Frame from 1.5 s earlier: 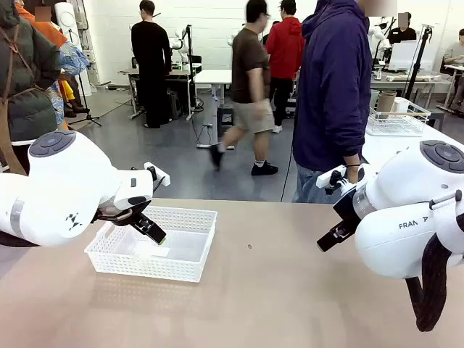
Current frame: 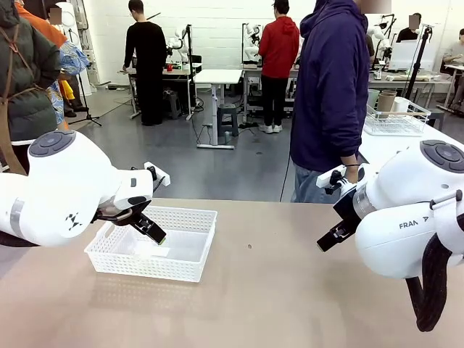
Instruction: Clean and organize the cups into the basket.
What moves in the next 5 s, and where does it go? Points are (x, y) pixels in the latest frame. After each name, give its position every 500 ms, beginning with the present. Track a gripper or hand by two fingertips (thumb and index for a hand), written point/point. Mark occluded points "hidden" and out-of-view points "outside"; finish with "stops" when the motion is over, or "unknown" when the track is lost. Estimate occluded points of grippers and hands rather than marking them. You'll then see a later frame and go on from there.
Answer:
blue cloth: hidden hidden hidden hidden hidden (401, 99) (397, 89) (387, 89) (384, 90) (382, 95) (380, 98)
hand on the right: (357, 183)/(352, 191) outside outside (391, 85)/(396, 92) outside (426, 69)/(436, 73) (400, 58)/(414, 58) (396, 67)/(411, 71) (398, 70)/(407, 72) (393, 68)/(398, 72) (389, 70)/(395, 73)
hand on the left: outside outside outside outside outside (397, 63)/(401, 70) (388, 63)/(397, 62) outside (392, 59)/(406, 63) outside outside
robot's left gripper: (161, 241)/(138, 224) (160, 241)/(138, 224) (117, 230)/(96, 206) (98, 219)/(78, 193) (107, 218)/(90, 201) (77, 195)/(82, 207) (25, 165)/(31, 198) outside stops
robot's right gripper: (346, 230)/(321, 247) (348, 227)/(324, 244) (375, 210)/(347, 232) (404, 197)/(370, 224) (390, 202)/(357, 217) (420, 214)/(406, 194) outside outside outside stops

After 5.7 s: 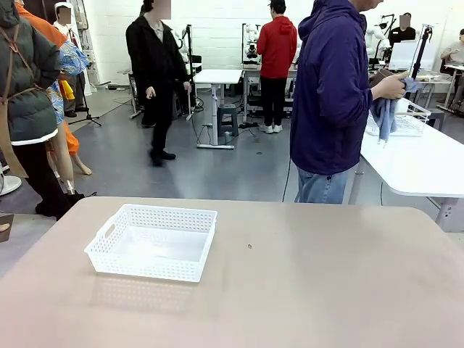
brown cup: (383, 82) (382, 101) (421, 147) (406, 186) (375, 223) (357, 244) stops
green cup: hidden hidden hidden hidden hidden hidden (377, 102) (386, 103) (386, 103) (385, 102) (386, 99)
blue cloth: (388, 107) (393, 110) (400, 121) (399, 124) (397, 126) (392, 122) (378, 114) (365, 113) (367, 112) (375, 112) (387, 109)
hand on the right: (407, 73)/(405, 86) (401, 93)/(410, 89) (423, 137)/(438, 138) (399, 165)/(417, 165) (362, 187)/(382, 183) (364, 161)/(377, 161) (388, 99)/(391, 108) (372, 95)/(377, 103) (376, 96)/(382, 102) (386, 97)/(393, 102) (393, 93)/(400, 93)
hand on the left: (376, 77)/(383, 80) outside (397, 107)/(407, 104) (395, 109)/(406, 105) (392, 111)/(403, 107) (388, 106)/(397, 101) (375, 93)/(382, 91) (365, 88)/(371, 91) (367, 87)/(374, 90) (376, 87)/(383, 90) outside
robot's left gripper: outside outside outside outside outside outside (43, 178)/(25, 198) (81, 209)/(49, 215) (114, 212)/(81, 215) (118, 221)/(87, 223) (118, 220)/(87, 222)
robot's right gripper: outside outside outside outside outside outside outside outside outside outside (444, 250)/outside

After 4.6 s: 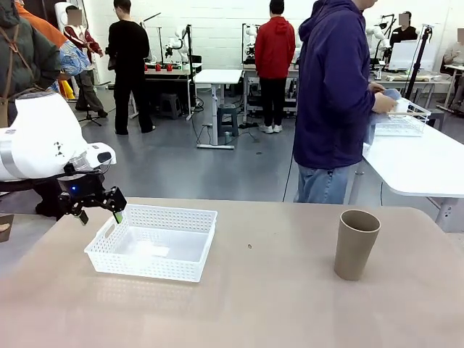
green cup: (384, 102) (386, 98) (388, 95) (386, 95) (387, 94) (388, 93) (386, 91) (382, 92) hidden hidden hidden
blue cloth: (378, 113) (390, 108) (401, 103) (400, 102) (400, 102) (404, 105) (397, 102) (400, 100) (389, 99) (383, 98) (385, 97)
hand on the right: (390, 98)/(397, 103) (393, 92)/(401, 90) (397, 85)/(404, 77) (396, 82)/(405, 73) (399, 82)/(407, 74) (402, 75)/(407, 82) (397, 77)/(405, 78) (388, 83)/(397, 87) (380, 85)/(391, 90) (375, 85)/(386, 90) (374, 84)/(385, 89)
hand on the left: (379, 87)/(386, 90) outside outside outside outside (389, 80)/(398, 72) (381, 81)/(388, 75) outside outside outside outside
robot's left gripper: (118, 221)/(87, 223) (118, 220)/(87, 221) (118, 220)/(87, 221) (118, 220)/(87, 221) (121, 217)/(90, 220) (124, 221)/(91, 224) (120, 233)/(86, 237) (121, 236)/(87, 240) stops
robot's right gripper: outside (437, 247)/outside (417, 235)/(447, 262) (420, 235)/(450, 262) (403, 229)/(422, 252) (396, 234)/(411, 254) (382, 243)/(398, 264) (368, 239)/(382, 259) (366, 237)/(382, 257) (366, 239)/(381, 258) (362, 240)/(373, 260)

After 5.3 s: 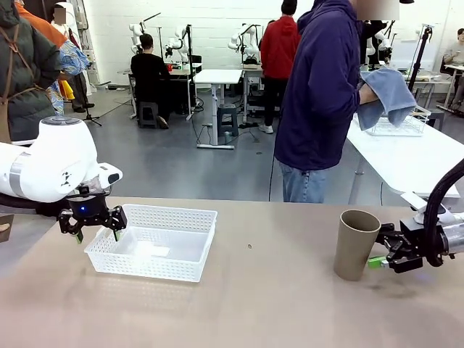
white plastic basket: (154, 242) (154, 242) (154, 242) (154, 242) (154, 242) (155, 242) (156, 240) (165, 240) (196, 242) (236, 239) (254, 238)
brown cup: (357, 244) (355, 246) (353, 246) (352, 246) (349, 247) (349, 247) (349, 247) (354, 233) (365, 199) (372, 174) (366, 178)
blue cloth: (386, 97) (383, 97) (382, 97) (379, 97) (377, 94) (375, 94) (382, 94) (393, 95) (398, 95) (397, 93) (397, 91)
hand on the right: (374, 84)/(386, 89) (373, 84)/(385, 89) (371, 85)/(383, 89) (368, 86)/(380, 90) (364, 84)/(376, 88) (363, 82)/(375, 86) (369, 82)/(381, 86) (378, 82)/(391, 87) (383, 82)/(395, 87) stops
robot's left gripper: (116, 239)/(82, 241) (115, 245)/(81, 247) (115, 247)/(82, 247) (117, 250)/(84, 250) (109, 253)/(97, 253) (104, 256)/(101, 256) (103, 256)/(101, 256) (106, 256)/(105, 256) (140, 258)/(139, 258) (185, 256)/(184, 256) (201, 253)/(200, 253)
robot's right gripper: (357, 242)/(369, 263) (349, 246)/(362, 267) (340, 250)/(354, 271) (337, 248)/(351, 269) (333, 252)/(343, 267) (332, 252)/(341, 267) (333, 257)/(337, 263) (335, 245)/(346, 263) (349, 191)/(358, 207) (351, 182)/(359, 197) (350, 184)/(359, 199)

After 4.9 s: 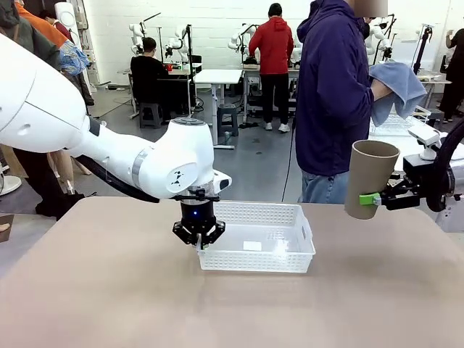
brown cup: (370, 178) (350, 175) (301, 176) (288, 194) (279, 206) (272, 214) (270, 221) (269, 229) (271, 238) (273, 242) (274, 243)
blue cloth: (396, 91) (400, 92) hidden (399, 94) hidden hidden hidden (386, 95) (386, 94) hidden hidden
robot's right gripper: (350, 184)/(359, 200) (338, 184)/(347, 200) (291, 182)/(298, 193) (291, 206)/(299, 218) (285, 216)/(293, 230) (273, 217)/(281, 233) (270, 225)/(278, 241) (271, 229)/(280, 248) (269, 228)/(278, 247) (281, 192)/(288, 211) (384, 170)/(401, 193)

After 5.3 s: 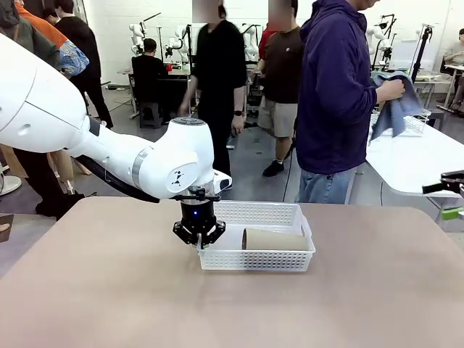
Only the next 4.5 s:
green cup: hidden (382, 106) (381, 161) (380, 217) (379, 232) (379, 241) stops
blue cloth: (396, 102) (389, 113) (393, 114) (397, 116) (395, 114) (392, 109) (382, 105) (377, 105) (381, 105) (388, 111)
hand on the right: (400, 80)/(405, 88) (397, 87)/(403, 93) (380, 145)/(390, 146) (362, 204)/(377, 199) (391, 189)/(409, 180) (406, 138)/(419, 137) (389, 92)/(393, 102) (374, 90)/(380, 97) (381, 88)/(388, 95) (395, 89)/(402, 97)
hand on the left: outside outside outside (399, 91)/(391, 108) (394, 89)/(387, 106) (384, 86)/(381, 100) (371, 82)/(373, 91) (366, 82)/(370, 88) outside outside
robot's right gripper: (424, 192)/(441, 215) (444, 197)/(460, 219) (444, 197)/(459, 220) (444, 198)/(459, 220) (444, 198)/(459, 220) (443, 198)/(459, 221) (422, 226)/(436, 248) (413, 240)/(425, 261) (400, 237)/(412, 258) (387, 238)/(399, 258)

